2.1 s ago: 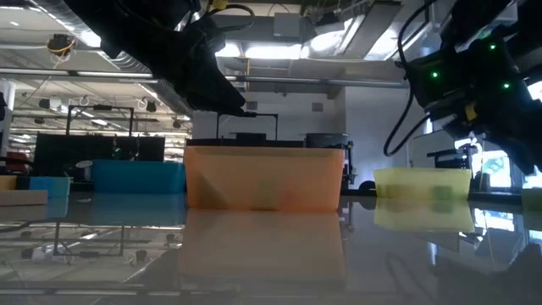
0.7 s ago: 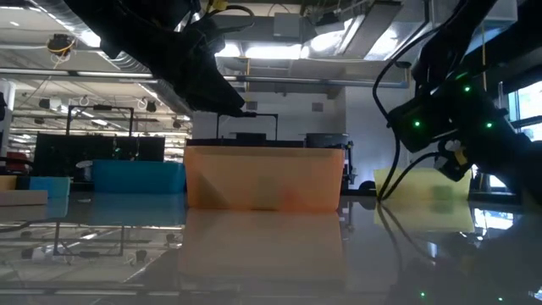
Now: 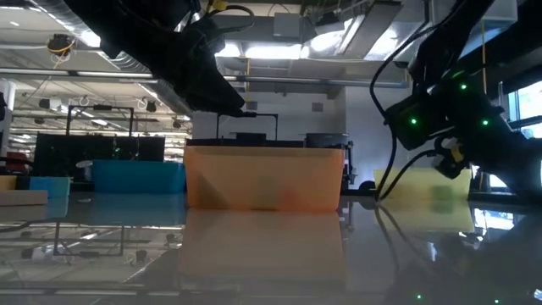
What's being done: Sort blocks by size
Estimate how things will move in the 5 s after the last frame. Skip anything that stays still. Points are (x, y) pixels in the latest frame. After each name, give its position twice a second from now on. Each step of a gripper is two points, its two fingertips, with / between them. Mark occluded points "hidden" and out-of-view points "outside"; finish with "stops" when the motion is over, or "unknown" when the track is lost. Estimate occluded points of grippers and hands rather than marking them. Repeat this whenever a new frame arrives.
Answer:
pale yellow-green block: (535, 200) (535, 200) (535, 200) hidden hidden hidden hidden (488, 175) (451, 157) (420, 153) (401, 153)
robot's right gripper: outside/(536, 199) outside/(540, 168) outside/(514, 175) outside/(522, 186) outside/(537, 197) outside/(539, 198) outside/(535, 196) (493, 180)/(476, 175) (450, 155)/(444, 149) (411, 153)/(414, 149) (390, 159)/(398, 155)

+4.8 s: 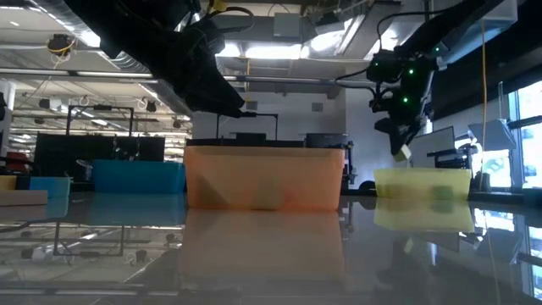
small orange-yellow block: hidden hidden hidden hidden hidden hidden hidden hidden hidden (379, 160) (407, 179)
robot's left gripper: (240, 114)/(242, 105) (240, 115)/(241, 106) (230, 93)/(231, 87) stops
robot's right gripper: (394, 154)/(400, 150) (386, 160)/(398, 155) (333, 127)/(346, 132) (302, 154)/(316, 157) (292, 169)/(303, 172) (285, 184)/(296, 186) (286, 186)/(295, 187) (290, 186)/(294, 186) (316, 161)/(320, 160) (384, 157)/(390, 154) (402, 177)/(411, 174)

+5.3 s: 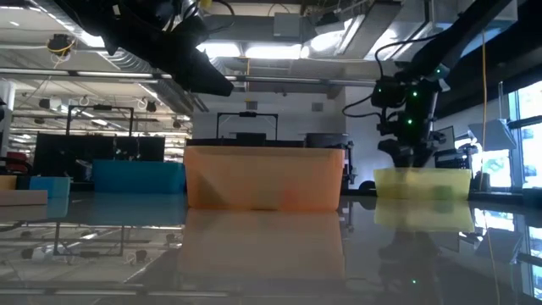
dark blue block: (534, 197) (534, 197) (534, 197) (534, 197) (534, 197) (534, 197) (534, 197) (535, 196) (488, 184) (436, 166) (401, 149)
robot's right gripper: (400, 178)/(415, 173) (404, 148)/(418, 147) (483, 164)/(490, 161) (540, 180)/(529, 170) outside/(540, 178) outside/(537, 191) outside outside (510, 184)/(504, 180) (409, 180)/(411, 176) (396, 155)/(401, 153)

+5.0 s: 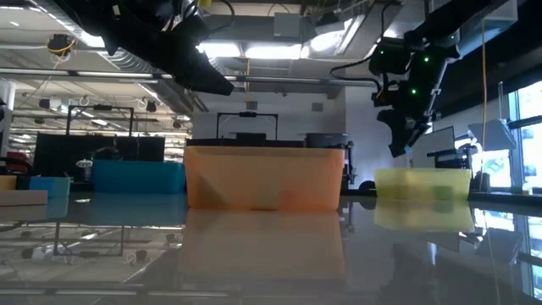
dark blue block: (399, 148) (405, 154) (409, 160) (406, 165) (400, 169) (393, 179) stops
light teal block: (56, 187) (56, 187) (56, 187) (56, 187) (56, 187) (56, 187) (56, 187) (56, 187) (56, 187) (58, 188) (104, 172)
robot's left gripper: (230, 93)/(232, 89) (230, 93)/(232, 89) (230, 93)/(232, 89) (229, 94)/(232, 90) (230, 93)/(233, 88) (235, 79)/(239, 71) (164, 119)/(160, 107) (100, 156)/(107, 153) (65, 178)/(67, 184) (52, 189)/(50, 194) (91, 182)/(87, 184)
robot's right gripper: (395, 154)/(401, 152) (400, 158)/(408, 156) (400, 166)/(409, 166) (397, 171)/(408, 170) (387, 143)/(403, 145) (354, 122)/(364, 128) (331, 122)/(339, 129) (325, 130)/(333, 136) (326, 138)/(334, 143) (327, 140)/(335, 145) (329, 142)/(338, 148)

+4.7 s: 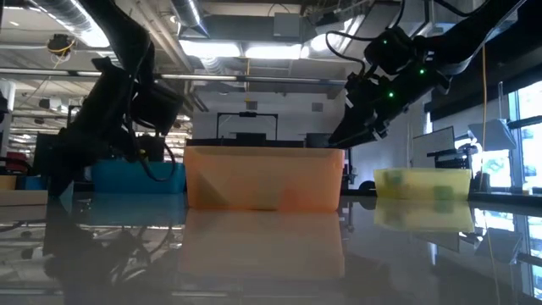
light teal block: (60, 188) (125, 164) (196, 105) (253, 58) (258, 60) (263, 62) (277, 65) (303, 68) (380, 122) (419, 150) (425, 177)
robot's left gripper: (57, 190)/(55, 193) (128, 169)/(125, 169) (232, 90)/(231, 84) (267, 66)/(267, 55) (277, 59)/(276, 47) (276, 66)/(275, 53) (275, 68)/(275, 54) (244, 91)/(247, 78) (226, 123)/(232, 114) stops
robot's right gripper: (329, 143)/(338, 148) (328, 141)/(336, 146) (303, 90)/(305, 93) (289, 55)/(292, 40) (267, 68)/(268, 52) (258, 62)/(260, 48) (259, 60)/(259, 52) (293, 72)/(296, 67) (374, 130)/(379, 127) (416, 157)/(424, 155) (412, 160)/(426, 157)

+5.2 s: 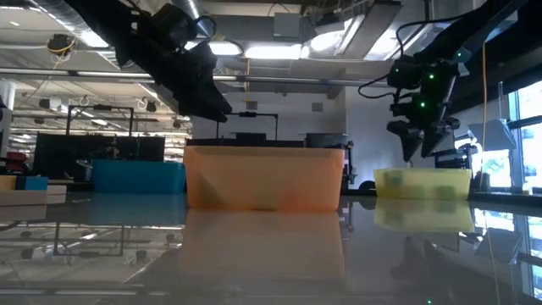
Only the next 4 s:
blue block: (36, 183) (36, 183) (36, 183) (36, 183) (36, 183) (36, 183) (50, 178) (135, 144) (240, 75)
robot's left gripper: (226, 119)/(230, 111) (164, 133)/(171, 123) (92, 154)/(101, 154) (50, 169)/(50, 174) (39, 179)/(27, 185) (28, 187)/(6, 193) (34, 192)/(22, 195) (140, 149)/(135, 150) (251, 80)/(251, 81)
robot's right gripper: (405, 160)/(421, 156) (384, 151)/(399, 150) (377, 146)/(391, 147) (374, 146)/(387, 147) (374, 146)/(387, 147) (374, 146)/(387, 147) (374, 146)/(388, 147) (359, 118)/(369, 127) (338, 88)/(341, 106)

